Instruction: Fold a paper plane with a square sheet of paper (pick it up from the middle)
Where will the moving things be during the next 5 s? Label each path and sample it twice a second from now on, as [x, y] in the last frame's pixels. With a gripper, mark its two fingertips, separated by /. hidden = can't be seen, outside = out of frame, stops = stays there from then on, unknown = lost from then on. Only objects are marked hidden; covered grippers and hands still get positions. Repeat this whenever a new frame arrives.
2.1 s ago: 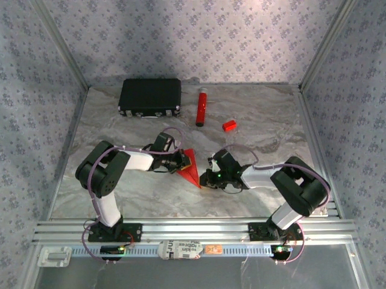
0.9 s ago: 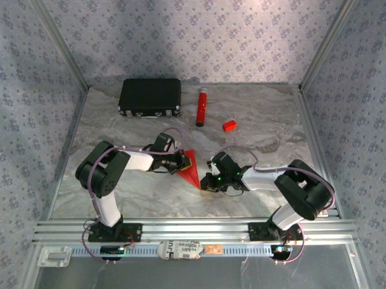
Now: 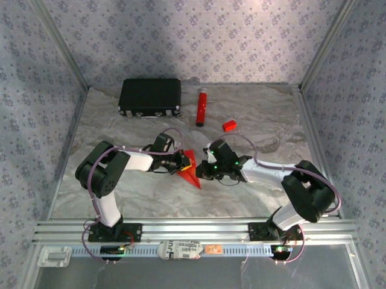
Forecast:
robot's right gripper: [195, 175]/[196, 175] [188, 176]/[188, 176] [192, 179]/[192, 179] [196, 183]/[196, 183] [201, 187]/[201, 187] [201, 186]/[202, 186] [196, 186]/[196, 186] [203, 189]/[203, 190] [192, 174]/[193, 174] [196, 177]/[196, 177] [196, 177]/[196, 177]

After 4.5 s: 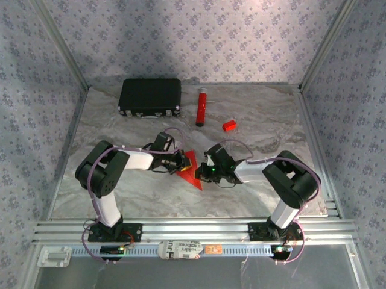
robot's left gripper: [191, 166]/[191, 166] [194, 171]/[194, 171] [192, 170]/[192, 170] [187, 163]/[187, 163] [182, 157]/[182, 157] [175, 150]/[175, 150] [182, 148]/[182, 148] [190, 163]/[190, 163] stops
robot's right gripper: [196, 177]/[196, 177] [196, 177]/[196, 177] [196, 177]/[196, 177] [196, 177]/[196, 177] [196, 177]/[196, 177] [198, 178]/[198, 178] [199, 178]/[199, 179] [200, 178]/[200, 178] [191, 170]/[191, 170] [191, 177]/[191, 177] [197, 183]/[197, 183]

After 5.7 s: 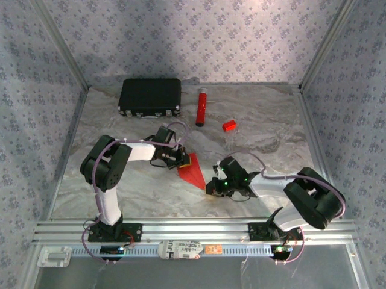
robot's right gripper: [205, 192]/[205, 192] [208, 183]/[209, 183] [209, 182]/[213, 184] [206, 183]/[211, 185] [202, 186]/[209, 188] [203, 187]/[209, 190] [203, 184]/[208, 187] [202, 182]/[207, 185] [205, 184]/[210, 187] [204, 188]/[208, 191] [202, 184]/[206, 186]

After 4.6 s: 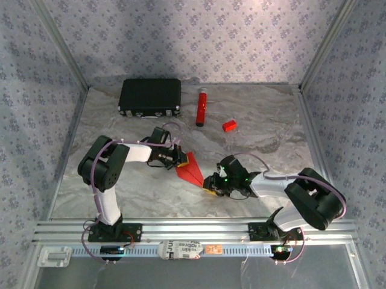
folded red paper: [189, 169] [189, 168] [189, 168] [188, 168] [199, 158] [227, 152] [221, 157] [209, 164] [208, 166] [206, 167] [200, 169]
robot's left gripper: [188, 163]/[188, 163] [188, 162]/[188, 162] [188, 162]/[188, 162] [188, 162]/[188, 162] [184, 157]/[190, 153] [181, 158]/[188, 154] [170, 157]/[177, 152] [168, 158]/[174, 153] [170, 157]/[174, 153] [176, 160]/[178, 158] [184, 161]/[184, 161]
robot's right gripper: [203, 187]/[207, 189] [202, 183]/[206, 185] [201, 179]/[205, 181] [203, 179]/[204, 180] [208, 174]/[208, 174] [235, 167]/[235, 167] [227, 176]/[227, 176] [197, 182]/[203, 179] [211, 173]/[212, 173] [206, 177]/[207, 177] [193, 178]/[195, 179]

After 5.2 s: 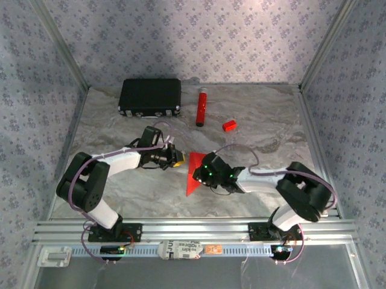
robot's left gripper: [185, 161]/[185, 161] [195, 162]/[195, 162] [194, 168]/[194, 168] [193, 168]/[193, 168] [193, 168]/[193, 168] [193, 168]/[193, 168] [193, 168]/[193, 168] [191, 165]/[192, 164] [196, 162]/[196, 162] [194, 171]/[194, 171] [194, 172]/[194, 172]
robot's right gripper: [195, 175]/[197, 176] [209, 170]/[210, 171] [208, 170]/[212, 172] [206, 171]/[211, 175] [204, 167]/[208, 170] [202, 163]/[206, 166] [202, 162]/[205, 164] [207, 164]/[207, 164] [208, 166]/[208, 166] stops

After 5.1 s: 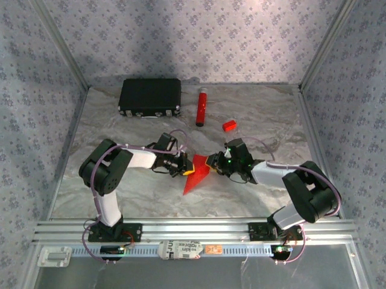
folded red paper: [198, 171] [198, 172] [198, 172] [198, 172] [198, 172] [199, 172] [202, 167] [204, 166] stops
robot's left gripper: [194, 172]/[194, 172] [194, 172]/[194, 172] [194, 172]/[194, 172] [194, 172]/[194, 172] [194, 172]/[194, 172] [194, 172]/[194, 171] [192, 168]/[198, 167] [193, 177]/[202, 182] [194, 176]/[201, 182] [194, 176]/[200, 182] [193, 175]/[198, 180]

